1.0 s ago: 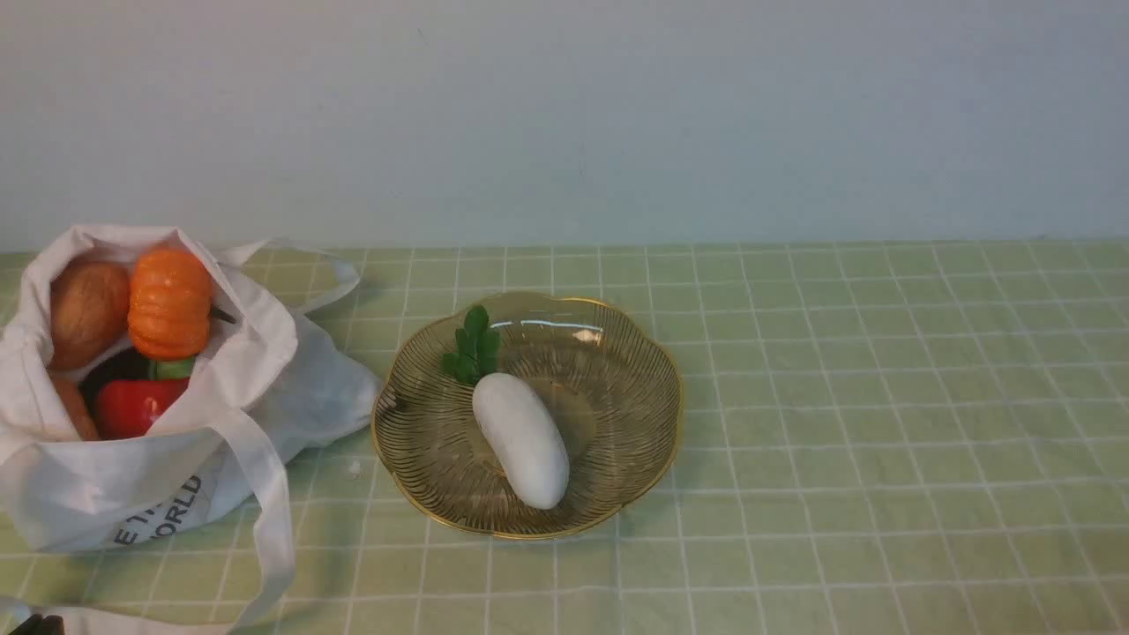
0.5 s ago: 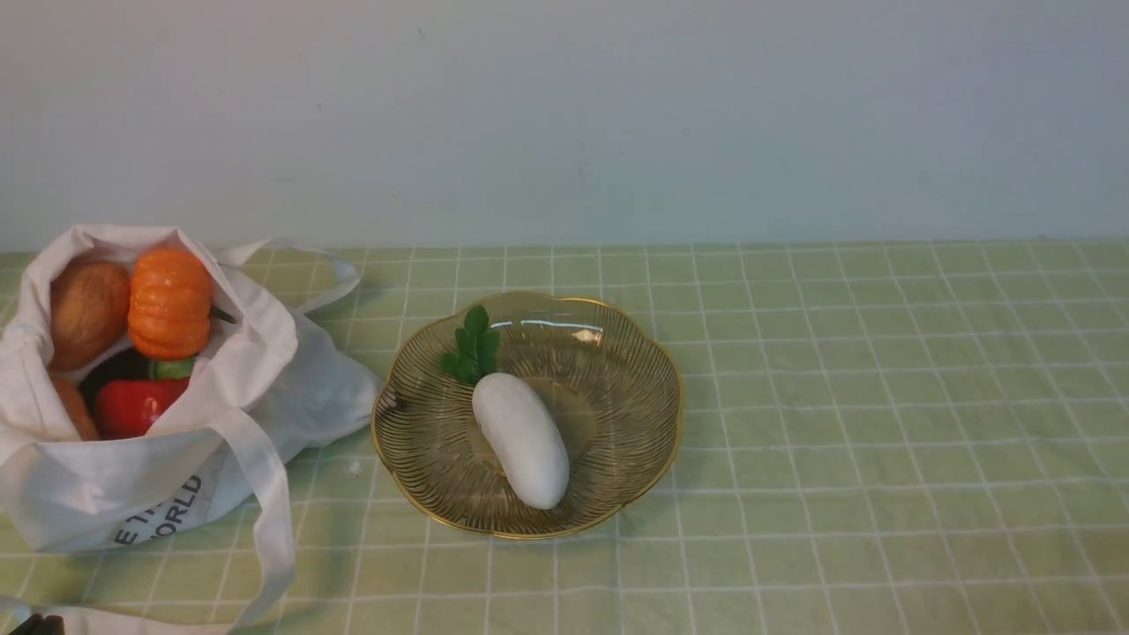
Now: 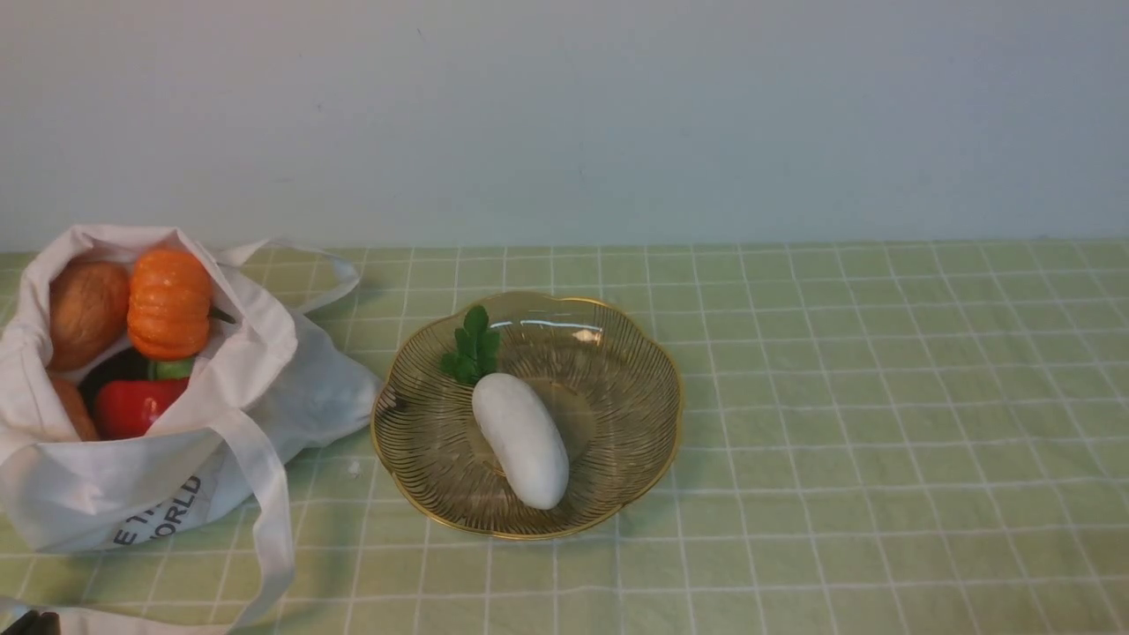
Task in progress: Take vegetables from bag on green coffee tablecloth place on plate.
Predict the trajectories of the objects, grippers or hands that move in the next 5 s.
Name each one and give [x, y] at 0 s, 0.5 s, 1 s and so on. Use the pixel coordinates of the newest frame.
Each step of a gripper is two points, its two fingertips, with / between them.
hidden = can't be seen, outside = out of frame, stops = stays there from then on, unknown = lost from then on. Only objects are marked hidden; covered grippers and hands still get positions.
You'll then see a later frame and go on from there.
small orange pumpkin: [171, 303] [171, 303] [171, 303] [171, 303] [171, 303] [168, 302] [206, 315] [315, 353] [409, 388] [453, 408] [455, 408]
robot's left gripper: outside outside outside [102, 348]/[102, 348] [110, 296]/[135, 301] [120, 275]/[214, 303] [111, 282]/[181, 304] [130, 301]/[212, 304] [398, 376]/[462, 392] [410, 395]/[493, 405] [376, 253]/[379, 253]

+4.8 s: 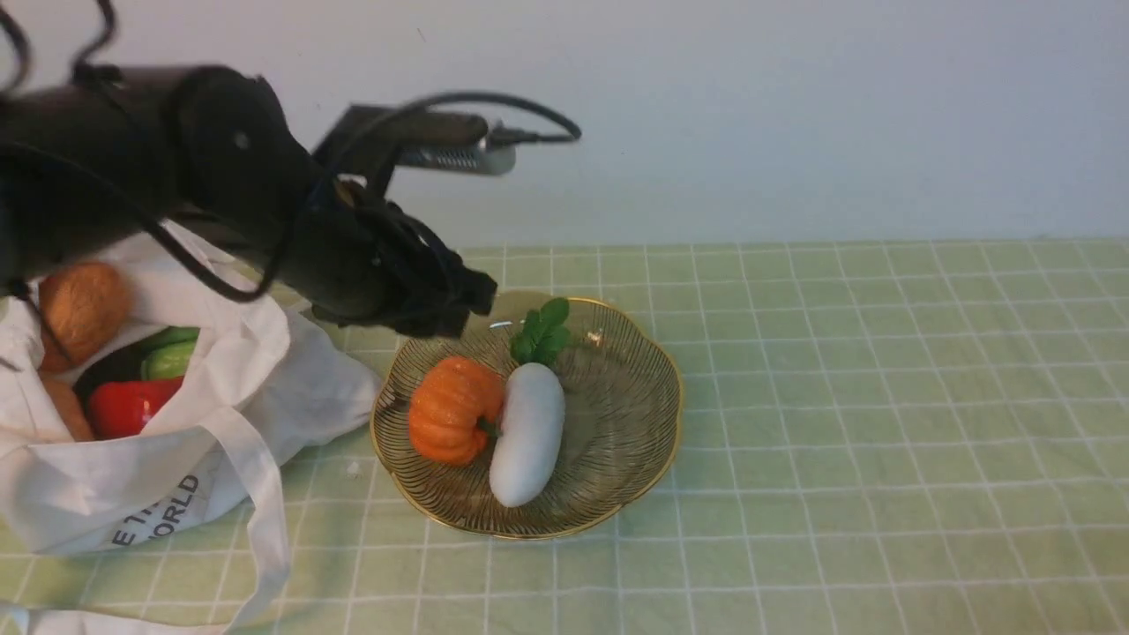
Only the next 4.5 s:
robot's left gripper: [420, 334]/[473, 343] [253, 302]/[253, 302] [170, 427]/[170, 427] [67, 372]/[67, 372] [26, 558]/[26, 558] outside stops

